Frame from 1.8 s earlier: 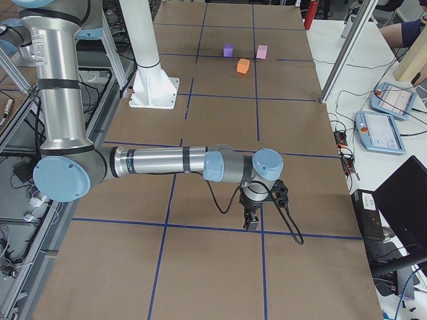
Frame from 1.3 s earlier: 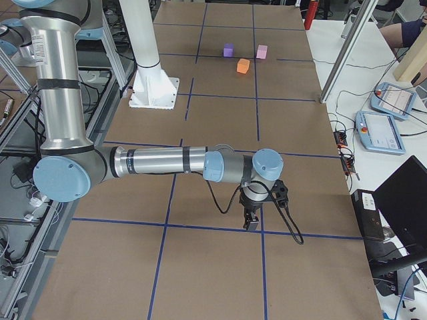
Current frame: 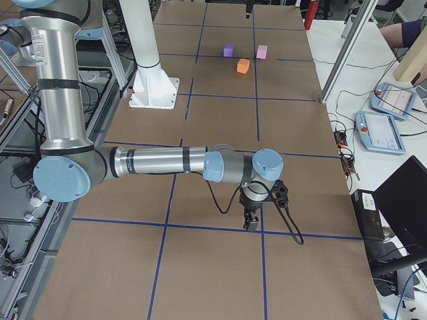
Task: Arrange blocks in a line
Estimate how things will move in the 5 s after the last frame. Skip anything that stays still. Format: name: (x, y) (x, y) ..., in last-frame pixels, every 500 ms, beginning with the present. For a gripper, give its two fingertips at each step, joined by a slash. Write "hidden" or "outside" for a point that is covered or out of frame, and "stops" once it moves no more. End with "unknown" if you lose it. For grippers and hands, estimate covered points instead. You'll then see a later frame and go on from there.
orange block: (243, 66) (243, 66) (243, 66) (243, 66) (243, 66) (243, 66) (243, 66) (243, 66) (247, 59) (249, 54) (248, 50)
robot's left gripper: (246, 17)/(244, 22) (248, 32)/(245, 38) (244, 50)/(240, 56) (241, 57)/(237, 64) (241, 60)/(237, 66) (241, 61)/(236, 68) (242, 63)/(237, 70) (240, 66)/(235, 72) (243, 61)/(240, 65) (250, 42)/(247, 46) (243, 40)/(241, 44)

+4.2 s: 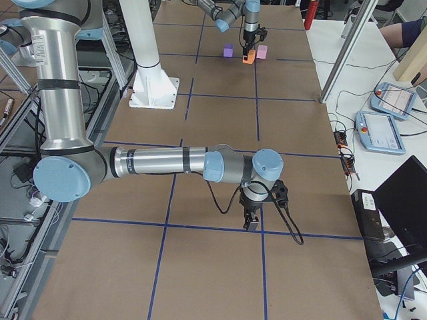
orange block: (249, 57) (248, 52) (248, 48) (248, 44) (246, 48) (246, 49) stops
robot's left gripper: (247, 52)/(245, 56) (247, 39)/(245, 44) (242, 42)/(240, 46) (242, 45)/(241, 49) (240, 49)/(239, 53) stops

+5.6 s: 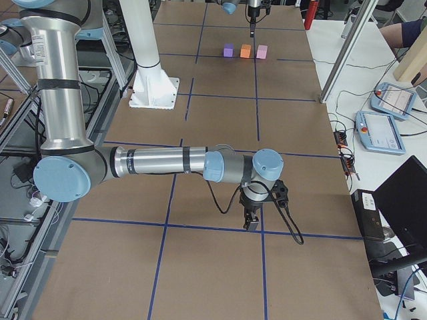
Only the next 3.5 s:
robot's left gripper: (248, 35)/(248, 40) (250, 20)/(252, 26) (248, 10)/(248, 16) (244, 0)/(244, 6) outside/(238, 1) outside outside outside

